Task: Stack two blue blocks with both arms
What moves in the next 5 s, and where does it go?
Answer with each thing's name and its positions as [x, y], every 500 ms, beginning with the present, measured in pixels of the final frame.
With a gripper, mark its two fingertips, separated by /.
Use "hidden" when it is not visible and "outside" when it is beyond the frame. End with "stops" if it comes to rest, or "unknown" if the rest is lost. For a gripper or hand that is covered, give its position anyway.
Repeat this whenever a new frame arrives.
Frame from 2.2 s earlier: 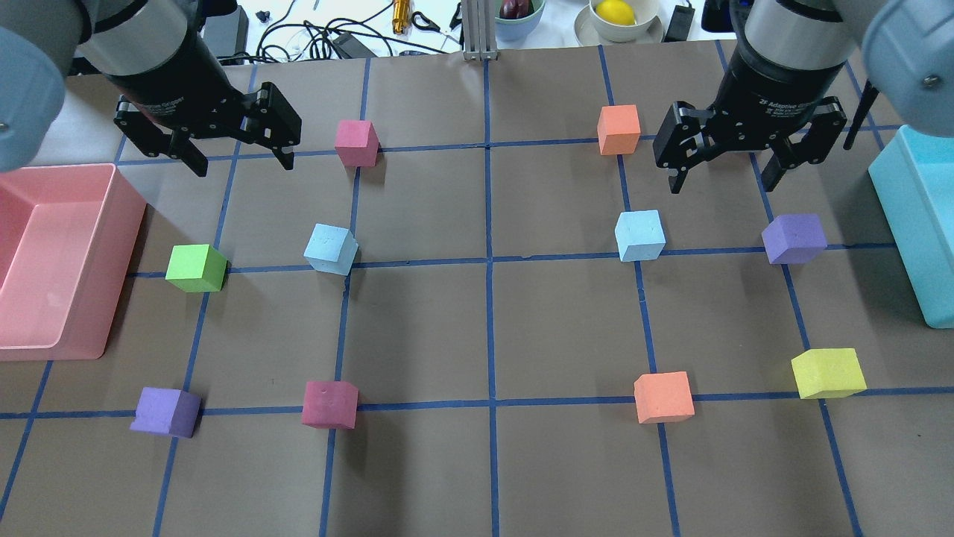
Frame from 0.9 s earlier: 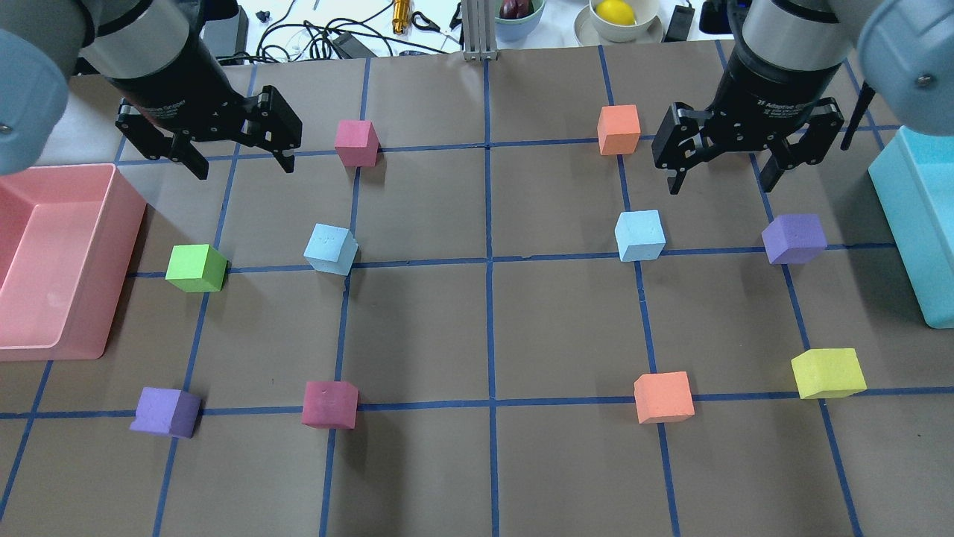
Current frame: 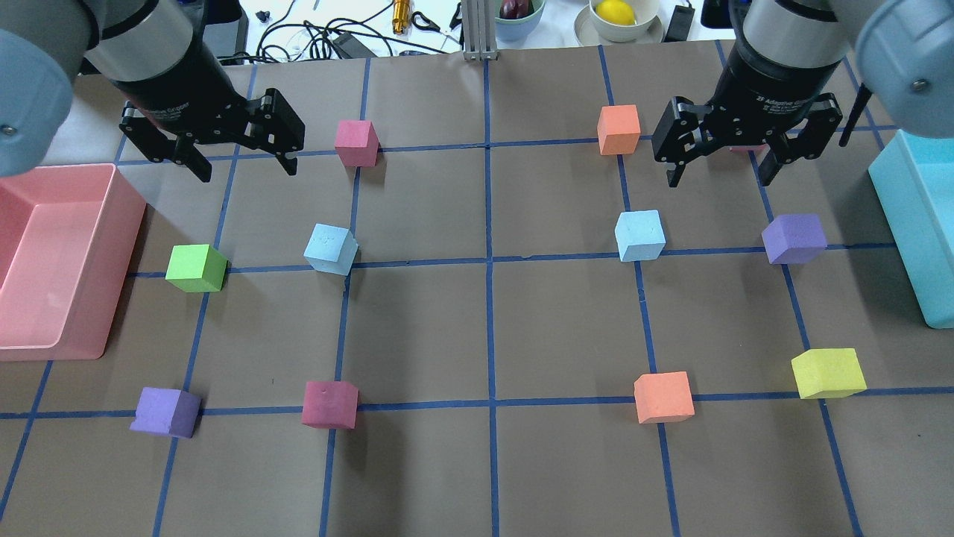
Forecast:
light blue block: [639, 236] [639, 236] [639, 236] [639, 236] [639, 236] [639, 236] [639, 236] [639, 236] [635, 227] [611, 215] [554, 210]
robot's left gripper: [214, 176]/[292, 169] [214, 177]/[292, 170] [214, 177]/[291, 170] [213, 176]/[291, 169] [217, 177]/[294, 170] [218, 170]/[294, 164] [224, 166]/[297, 168] [265, 180]/[325, 188] [299, 214]/[350, 223] [311, 237]/[357, 244] [322, 241]/[349, 246]
robot's right gripper: [674, 180]/[757, 179] [671, 172]/[754, 172] [670, 175]/[752, 174] [651, 181]/[722, 177] [630, 191]/[691, 188] [619, 223]/[673, 216] [616, 236]/[669, 230] [614, 236]/[665, 230] [624, 232]/[654, 229] [600, 202]/[629, 200] [538, 204]/[568, 205]

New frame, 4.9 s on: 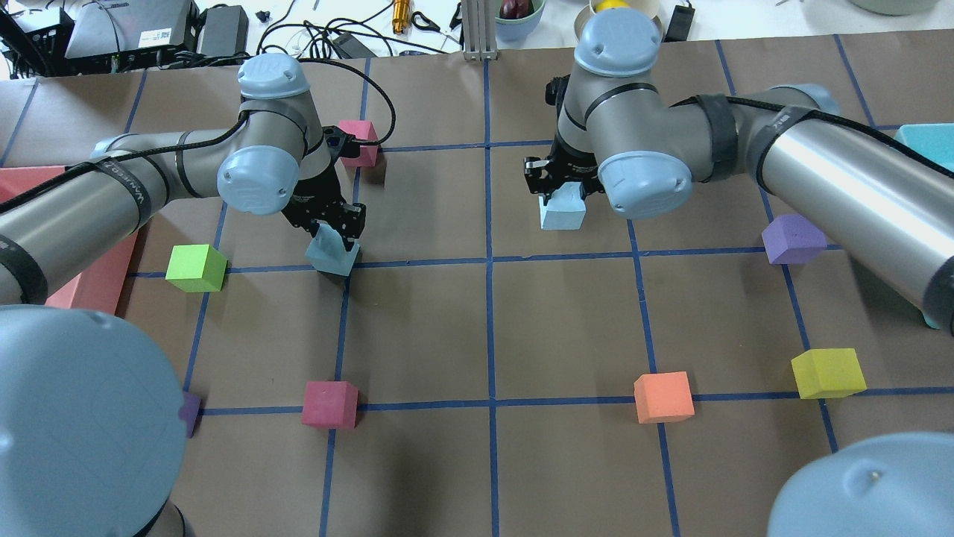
light blue block: [332, 249] [326, 236] [321, 223] [325, 216] [333, 210] [377, 214] [456, 223] [489, 228] stops
light blue block: [562, 206] [519, 232] [498, 246] [493, 246] stops
robot's left gripper: [320, 242]/[351, 247] [317, 229]/[344, 234] [312, 218]/[340, 221] [310, 210]/[337, 212] [319, 203]/[346, 204] [361, 210]/[388, 209] [446, 216]/[473, 209] [477, 228]/[503, 221] [474, 226]/[500, 220] [469, 228]/[495, 222] [459, 222]/[510, 209]
robot's right gripper: [549, 200]/[579, 200] [503, 227]/[533, 228] [486, 241]/[514, 242] [480, 240]/[514, 243] [475, 227]/[528, 231] [507, 205]/[565, 212] [562, 189]/[627, 197] [602, 191]/[675, 194] [641, 193]/[718, 193] [668, 198]/[748, 196] [678, 193]/[760, 193]

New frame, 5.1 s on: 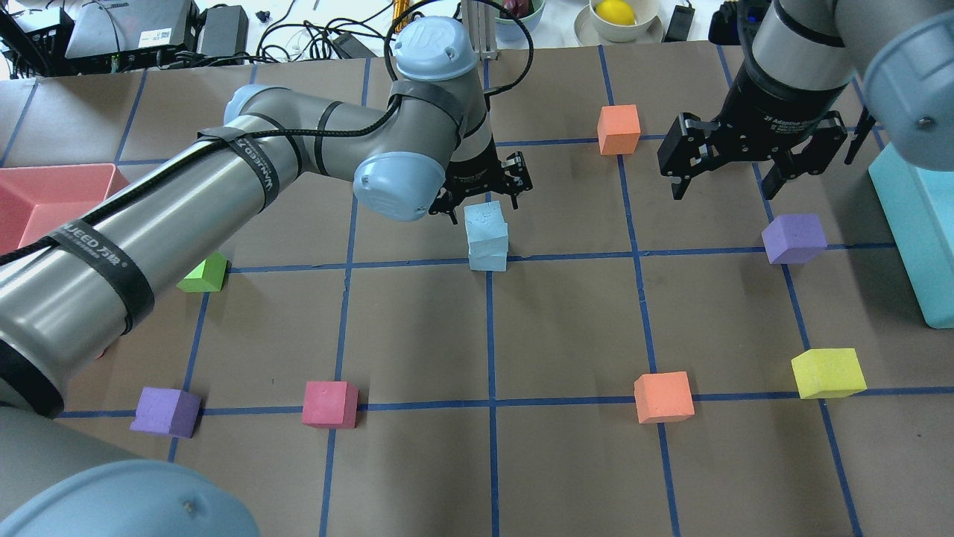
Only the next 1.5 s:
robot's left gripper: [457, 219]/[510, 205] [393, 184]/[456, 170] [275, 178]/[348, 169] [220, 181]/[296, 175]

